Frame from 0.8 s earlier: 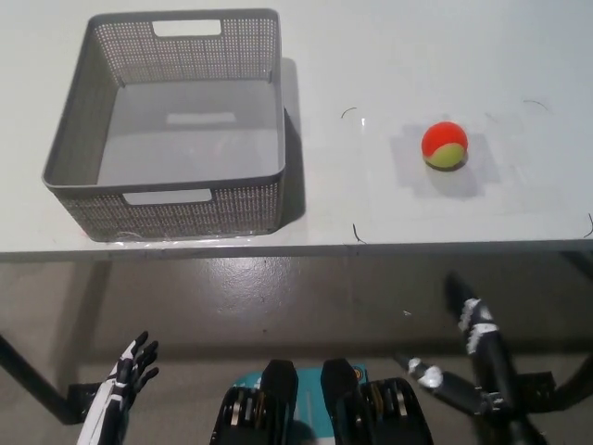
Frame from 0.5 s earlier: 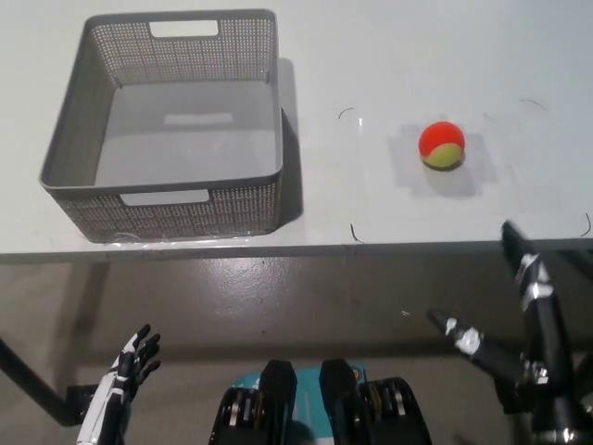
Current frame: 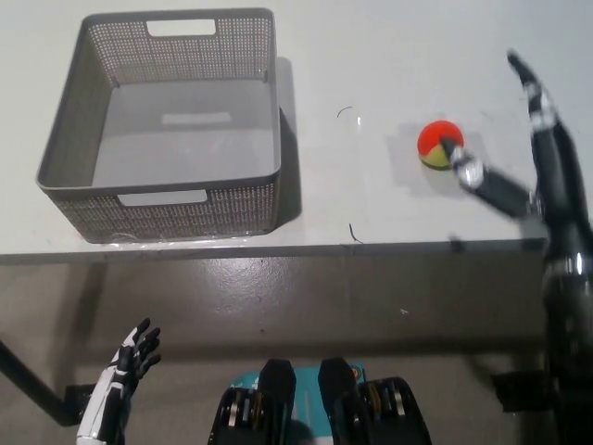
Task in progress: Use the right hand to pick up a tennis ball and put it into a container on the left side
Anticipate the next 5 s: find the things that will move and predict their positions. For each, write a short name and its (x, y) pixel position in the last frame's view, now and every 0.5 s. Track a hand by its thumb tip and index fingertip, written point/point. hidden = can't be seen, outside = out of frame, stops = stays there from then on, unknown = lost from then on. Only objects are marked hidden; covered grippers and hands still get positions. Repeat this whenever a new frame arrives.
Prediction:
orange and yellow tennis ball: (445, 143) (445, 143) (445, 143) (445, 143) (445, 143) (448, 142) (452, 140) (456, 129) (458, 94) hidden hidden
left robot hand: (128, 348)/(147, 320) (135, 341)/(155, 315) (143, 337)/(163, 311) (150, 338)/(171, 312) (151, 340)/(173, 314) (152, 342)/(173, 316) (151, 343)/(172, 318) (151, 341)/(173, 316) (150, 337)/(172, 312) stops
right robot hand: (443, 140)/(511, 54) (437, 87)/(493, 20) (439, 72)/(486, 19) (438, 102)/(481, 55) (420, 121)/(459, 74) (419, 144)/(457, 96) (425, 160)/(462, 113) (433, 139)/(460, 105) (437, 97)/(455, 70) outside outside

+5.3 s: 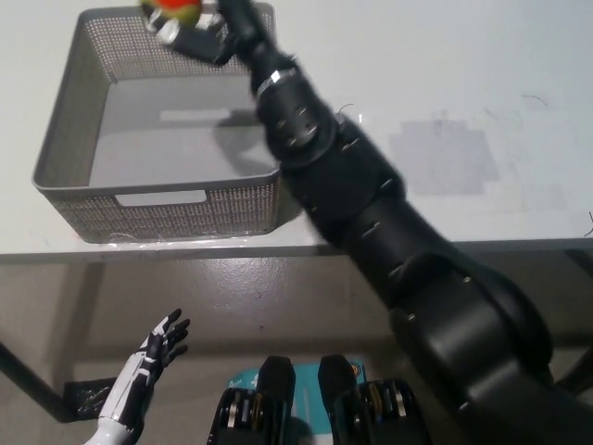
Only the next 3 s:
orange and yellow tennis ball: (171, 2) (151, 69) (124, 173) (111, 173) stops
left robot hand: (157, 336)/(179, 311) (161, 336)/(183, 311) (165, 324)/(184, 299) (165, 324)/(185, 299) (165, 331)/(185, 308) (158, 333)/(179, 309) (142, 348)/(164, 323)
right robot hand: (145, 9)/(168, 0) (125, 81)/(134, 35) (134, 120)/(163, 42) (171, 19)/(230, 0) (323, 61)/(379, 0) (421, 246)/(476, 164) (428, 379)/(473, 308)

